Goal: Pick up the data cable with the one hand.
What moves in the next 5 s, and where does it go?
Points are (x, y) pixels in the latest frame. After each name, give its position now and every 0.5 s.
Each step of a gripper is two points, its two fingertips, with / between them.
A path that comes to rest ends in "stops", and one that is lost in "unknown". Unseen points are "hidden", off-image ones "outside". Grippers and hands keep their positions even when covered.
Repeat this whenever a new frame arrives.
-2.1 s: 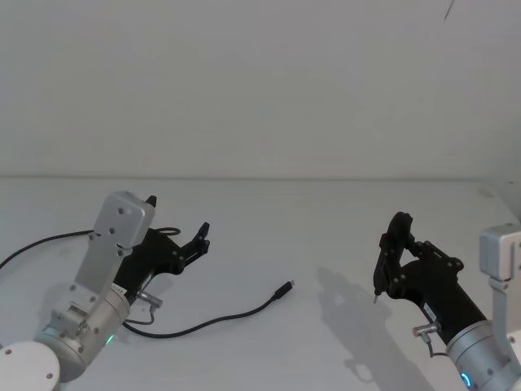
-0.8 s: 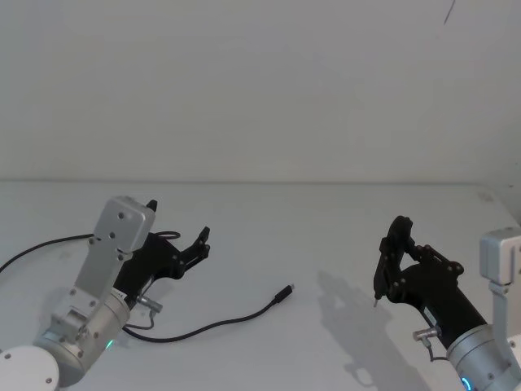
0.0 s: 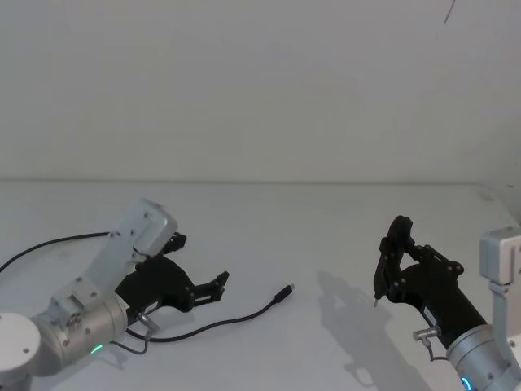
robot's left gripper: (189, 238)/(229, 276) (199, 261)/(231, 302) (202, 266)/(231, 308) (205, 270)/(233, 311) (210, 274)/(237, 315) (211, 278)/(238, 318) (212, 285)/(237, 320) (214, 289)/(235, 318) (215, 292)/(233, 317) (216, 294)/(231, 315) (217, 296)/(229, 313)

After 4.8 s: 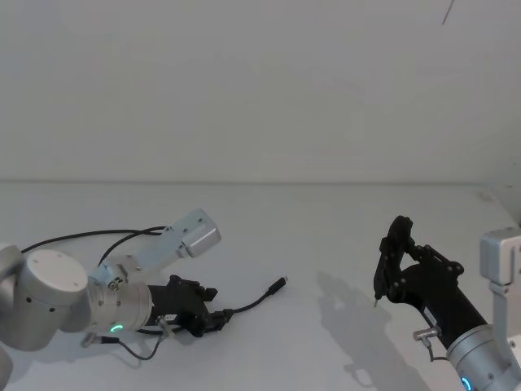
black data cable: (143, 279) (142, 278) (141, 277) (136, 277) (139, 277) (148, 277) (156, 276) (161, 276) (164, 275) stops
black electric screwdriver: (391, 257) (391, 257) (391, 257) (391, 257) (396, 246) (405, 227) (413, 209) (408, 202) (394, 203) (375, 209) (364, 216)
robot's left gripper: (216, 295)/(230, 314) (217, 297)/(228, 312) (218, 299)/(226, 310) (219, 303)/(222, 307) (220, 302)/(222, 305) (235, 299)/(237, 303) (252, 302)/(253, 306) (259, 304)/(260, 309) stops
robot's right gripper: (386, 238)/(402, 234) (386, 238)/(402, 234) (386, 238)/(402, 234) (386, 238)/(402, 234) (388, 235)/(404, 231) (406, 206)/(422, 202) (418, 184)/(433, 181) (411, 175)/(426, 172) (394, 180)/(409, 178) (374, 190)/(388, 188) (362, 198)/(376, 196)

